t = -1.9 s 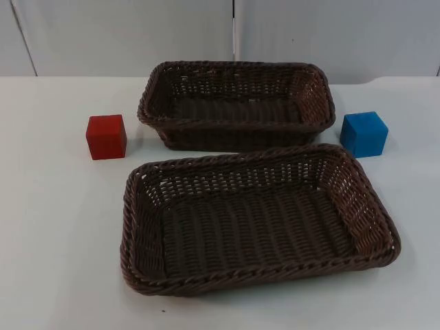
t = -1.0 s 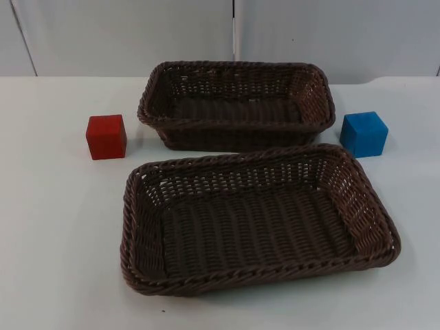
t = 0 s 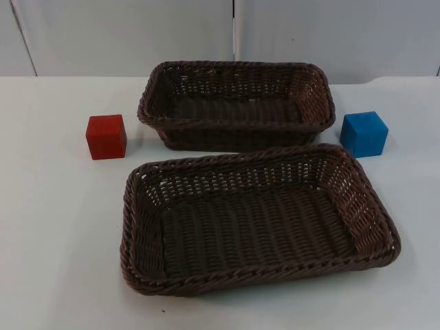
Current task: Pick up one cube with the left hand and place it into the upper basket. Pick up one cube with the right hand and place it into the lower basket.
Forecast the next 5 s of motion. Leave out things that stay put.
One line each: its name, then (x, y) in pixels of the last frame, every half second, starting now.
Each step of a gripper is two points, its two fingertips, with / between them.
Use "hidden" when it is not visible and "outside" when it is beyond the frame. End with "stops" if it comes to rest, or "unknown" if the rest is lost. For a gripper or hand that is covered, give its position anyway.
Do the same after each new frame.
robot's left gripper: outside outside outside outside/(13, 64) outside/(67, 91) (24, 111)/(88, 107) (46, 120)/(105, 114) (56, 137)/(111, 134) (67, 140)/(119, 135) (72, 139)/(123, 135) (71, 133)/(121, 132)

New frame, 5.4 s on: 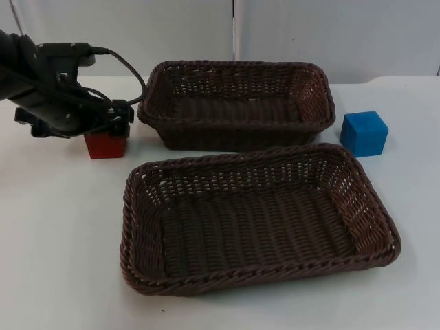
red cube: (105, 137) (95, 115) (84, 53) (73, 9) (74, 13) (74, 13) (105, 15) (168, 30) (199, 43) (211, 66) (216, 92)
robot's left gripper: (78, 132)/(122, 132) (90, 131)/(117, 130) (73, 35)/(104, 32) outside (64, 2)/outside (64, 2)/outside (95, 1)/(127, 1) (170, 20)/(200, 22) (196, 33)/(224, 36) (209, 55)/(234, 57) (212, 89)/(235, 91)

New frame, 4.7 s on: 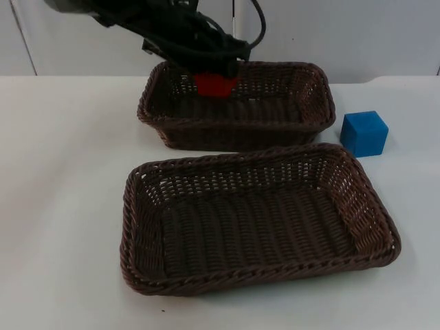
red cube: (215, 77) (216, 102) (219, 105) (222, 105) stops
robot's left gripper: (212, 69)/(236, 70) (212, 96)/(235, 97) (214, 100)/(238, 100) (208, 24)/(255, 21) outside outside outside outside outside outside outside

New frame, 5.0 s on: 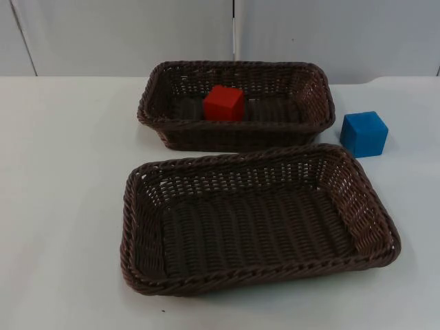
robot's right gripper: outside outside outside outside outside outside outside outside (417, 93)/outside (374, 117)/(427, 110) (355, 130)/(405, 124)

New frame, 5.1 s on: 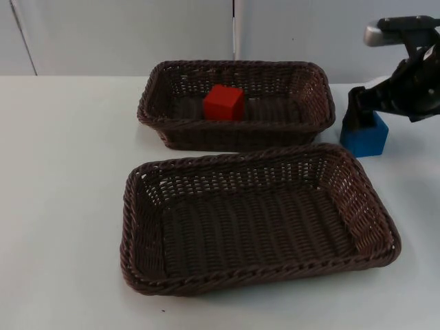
blue cube: (364, 134) (364, 134) (364, 134) (386, 82) (408, 32) (420, 12) (394, 24) (324, 36) (276, 60) (274, 111) (267, 162)
robot's right gripper: (354, 132)/(403, 125) (347, 142)/(394, 136) (351, 149)/(386, 145) (361, 128)/(387, 125) (400, 33)/(431, 30) (409, 28)/outside (406, 32)/(438, 28) (311, 55)/(341, 46) (265, 78)/(295, 65) (264, 118)/(293, 104) (261, 176)/(288, 162)

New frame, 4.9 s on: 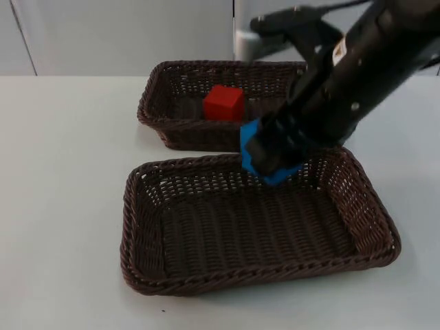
blue cube: (272, 151) (255, 197) (255, 217) stops
robot's right gripper: (262, 165)/(289, 151) (242, 221)/(268, 204) (244, 236)/(268, 220) (229, 209)/(270, 184) (235, 68)/(287, 49) outside outside outside outside outside outside

